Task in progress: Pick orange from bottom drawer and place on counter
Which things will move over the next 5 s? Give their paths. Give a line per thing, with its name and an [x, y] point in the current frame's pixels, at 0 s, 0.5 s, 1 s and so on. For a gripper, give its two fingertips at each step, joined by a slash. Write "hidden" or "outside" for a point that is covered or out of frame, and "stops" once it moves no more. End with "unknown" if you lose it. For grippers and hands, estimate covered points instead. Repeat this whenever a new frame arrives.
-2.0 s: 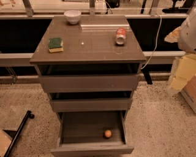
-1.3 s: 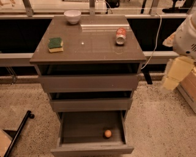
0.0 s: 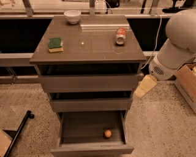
robot gripper with yellow fingers: [135, 97]/[156, 69] [132, 99]/[154, 74] [128, 102]/[152, 78] [123, 106]/[148, 85] [115, 111]/[141, 96] [108, 116]/[135, 107] [104, 124]/[130, 118] [104, 124]/[131, 120] [104, 122]/[132, 123] [101, 122]/[127, 127] [100, 124]/[124, 131]

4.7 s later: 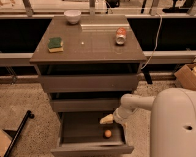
robot gripper with yellow fingers: [100, 122]/[126, 128] [99, 124]/[124, 132] [98, 125]/[122, 134] [98, 124]/[120, 134] [97, 123]/[118, 133] [98, 123]/[117, 134] [98, 123]/[117, 134] [98, 123]/[116, 135] [97, 124]/[114, 136] [96, 126]/[112, 136] [98, 128]/[109, 136]

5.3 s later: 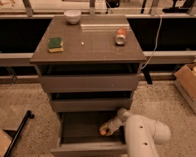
orange: [103, 132] [106, 131] [109, 129] [114, 128] [120, 124] [126, 118] [131, 112] [133, 95] [134, 78] [134, 66] [134, 61]
robot gripper with yellow fingers: [100, 130]/[106, 136] [102, 129]/[109, 134] [105, 127]/[112, 133] [110, 126]/[117, 132] [115, 122]/[121, 127] [120, 117]/[125, 120] [125, 111]/[128, 113] [126, 96]/[129, 95] [126, 82]/[129, 78] [126, 70]/[129, 65] [126, 65]/[128, 60]

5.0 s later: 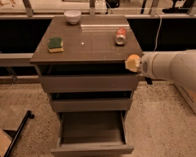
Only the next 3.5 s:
orange: [134, 61] [134, 53] [127, 46] [116, 45] [104, 47] [100, 46] [95, 45] [93, 48]
robot gripper with yellow fingers: [126, 65]/[128, 60] [126, 56]/[128, 52] [120, 48]/[122, 44] [109, 47]/[112, 44] [98, 49]/[100, 45] [94, 48]/[96, 44] [89, 47]/[91, 44] [83, 47]/[89, 43]

